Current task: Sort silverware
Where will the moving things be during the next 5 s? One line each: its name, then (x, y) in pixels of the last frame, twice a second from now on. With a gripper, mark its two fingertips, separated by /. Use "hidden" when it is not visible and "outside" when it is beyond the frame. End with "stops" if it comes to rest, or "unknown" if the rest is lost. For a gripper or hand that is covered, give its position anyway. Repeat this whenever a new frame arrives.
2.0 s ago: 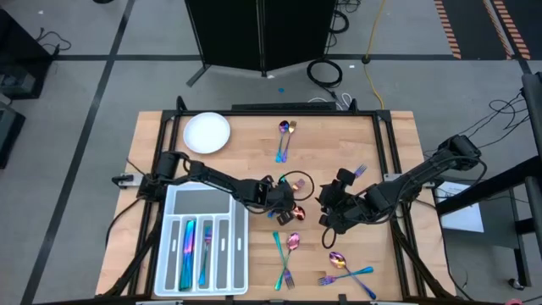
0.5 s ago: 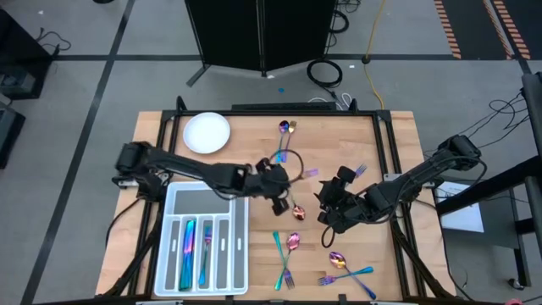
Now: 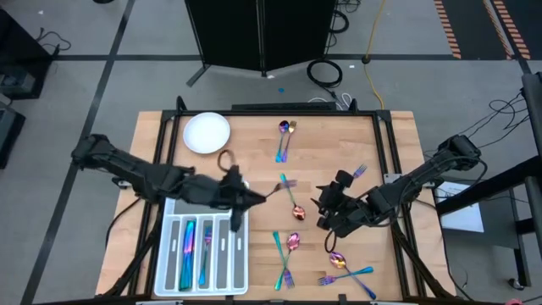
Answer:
iridescent fork: (272, 193) (267, 230) (268, 245) (275, 238) (276, 236) (274, 237) (274, 230) (274, 227) (271, 219) (269, 215) (269, 215)
robot's left gripper: (267, 199)/(267, 199) (264, 234)/(264, 234) (266, 253)/(265, 254) (273, 242)/(272, 243) (274, 241)/(273, 242) (276, 237)/(274, 240) (275, 215)/(275, 219) (272, 219)/(271, 224) (272, 220)/(272, 224) (273, 216)/(273, 219) (273, 217)/(273, 217)
robot's right gripper: (311, 197)/(316, 187) (280, 226)/(281, 213) (281, 247)/(276, 232) (279, 240)/(273, 225) (280, 236)/(276, 226) (275, 229)/(275, 229) (270, 221)/(270, 221) (270, 216)/(270, 216) (268, 207)/(268, 207) (267, 201)/(267, 201) (267, 203)/(267, 200)

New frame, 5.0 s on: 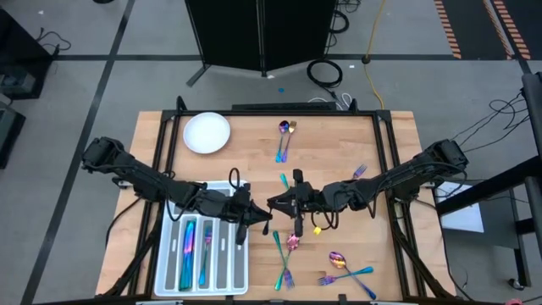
iridescent fork: (269, 215) (254, 202) (218, 220) (206, 247) (206, 250) stops
robot's left gripper: (273, 217)/(273, 217) (258, 205)/(258, 205) (222, 222)/(222, 222) (206, 251)/(206, 251) (211, 255)/(211, 255) (208, 253)/(209, 253) (205, 253)/(209, 255) (225, 257)/(226, 260) (257, 251)/(256, 257) (272, 251)/(271, 257) (276, 243)/(275, 249)
robot's right gripper: (267, 203)/(267, 200) (283, 203)/(285, 191) (287, 209)/(289, 197) (288, 216)/(290, 204) (288, 217)/(290, 205) (288, 217)/(290, 205) (288, 217)/(290, 205) (291, 228)/(291, 216) (324, 272)/(324, 262) (336, 285)/(334, 273) (341, 285)/(339, 273)

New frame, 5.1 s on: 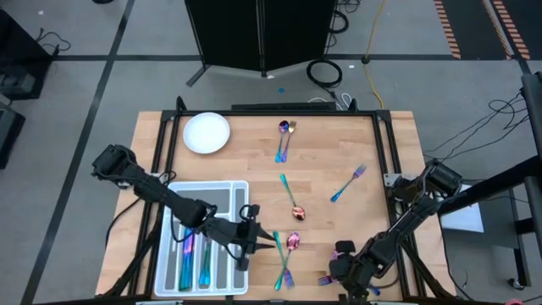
iridescent fork: (345, 275) (332, 270) (320, 264) (310, 250) (302, 224) (298, 208) (297, 207) (295, 205) stops
robot's left gripper: (277, 242)/(275, 248) (276, 241)/(275, 247) (276, 241)/(275, 247) (276, 213)/(278, 218) (288, 207)/(290, 212) (295, 205)/(296, 210) (293, 196)/(297, 208) (293, 192)/(297, 204) (293, 184)/(299, 195) (296, 190)/(297, 191) (290, 194)/(290, 194)
robot's right gripper: (340, 283)/(338, 272) (338, 277)/(338, 277) (311, 280)/(311, 280) (303, 235)/(303, 235) (300, 205)/(300, 205) (300, 203)/(300, 203) (300, 203)/(300, 203) (299, 198)/(299, 198) (295, 199)/(295, 199) (293, 198)/(294, 197) (299, 219)/(302, 210)

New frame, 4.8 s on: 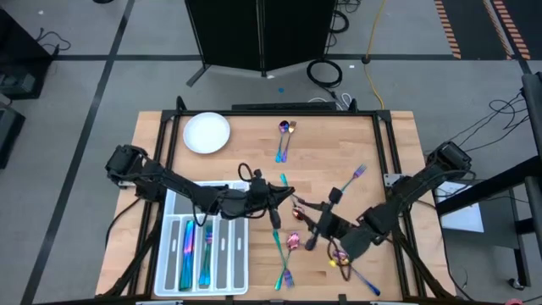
iridescent fork: (295, 198) (293, 207) (292, 217) (291, 221) (290, 221) (289, 221) (289, 220) (289, 217) (283, 211) (250, 211) (220, 230)
robot's left gripper: (295, 189)/(295, 190) (290, 211)/(290, 211) (293, 219)/(293, 219) (293, 219)/(293, 219) (293, 217)/(293, 219) (294, 213)/(294, 221) (293, 214)/(293, 222) (293, 217)/(293, 217) (288, 208)/(288, 208) (253, 208)/(253, 208) (219, 227)/(219, 227)
robot's right gripper: (294, 207)/(297, 201) (295, 221)/(297, 212) (288, 223)/(290, 213) (283, 222)/(283, 213) (283, 216)/(283, 216) (287, 210)/(287, 210) (290, 204)/(290, 204) (290, 205)/(290, 204) (302, 206)/(305, 194) (304, 209)/(307, 199) (306, 215)/(308, 204)

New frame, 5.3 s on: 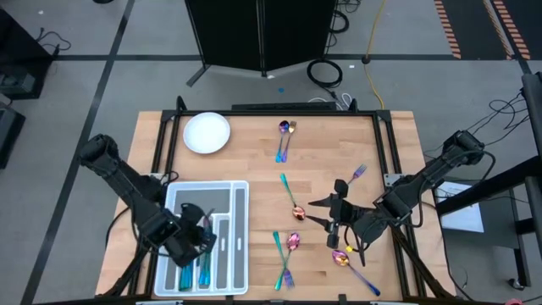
iridescent fork: (205, 237) (203, 247) (205, 252) stops
robot's left gripper: (206, 235)/(206, 235) (205, 248)/(205, 248) (205, 250)/(205, 250) (207, 251)/(207, 251) (207, 250)/(208, 251) (205, 251)/(208, 252) (212, 243)/(216, 245) (257, 255)/(256, 262) (277, 243)/(275, 249) (282, 165)/(285, 169) (293, 139)/(297, 142)
robot's right gripper: (306, 215)/(308, 204) (306, 215)/(308, 204) (306, 215)/(308, 204) (305, 215)/(308, 205) (305, 216)/(307, 205) (305, 216)/(307, 205) (305, 216)/(307, 205) (305, 219)/(307, 208) (309, 232)/(310, 221) (315, 241)/(316, 230) (316, 240)/(318, 230)

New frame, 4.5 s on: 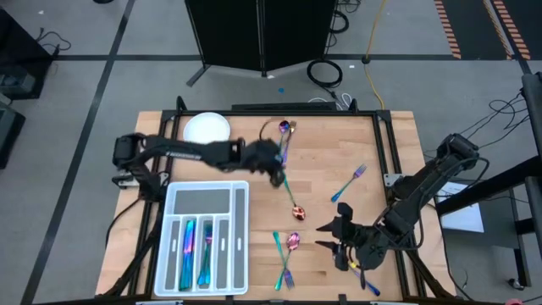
small gold and purple fork: (289, 141) (289, 141) hidden hidden hidden (302, 141) (312, 136) (306, 144) (288, 176) (271, 208) (240, 198)
robot's left gripper: (282, 165)/(285, 169) (293, 139)/(297, 142) (287, 139)/(291, 142) (283, 148)/(287, 151) (280, 151)/(283, 153) (288, 151)/(289, 152) (306, 144)/(306, 145) (291, 149)/(291, 149) (279, 223)/(279, 223) (257, 221)/(257, 221) (223, 212)/(223, 212)
robot's right gripper: (315, 241)/(316, 230) (316, 240)/(318, 230) (321, 246)/(322, 235) (320, 247)/(320, 236) (317, 244)/(317, 233) (317, 244)/(317, 233) (316, 245)/(317, 234) (318, 246)/(318, 235) (315, 243)/(315, 231) (309, 245)/(308, 233) (305, 239)/(305, 227)

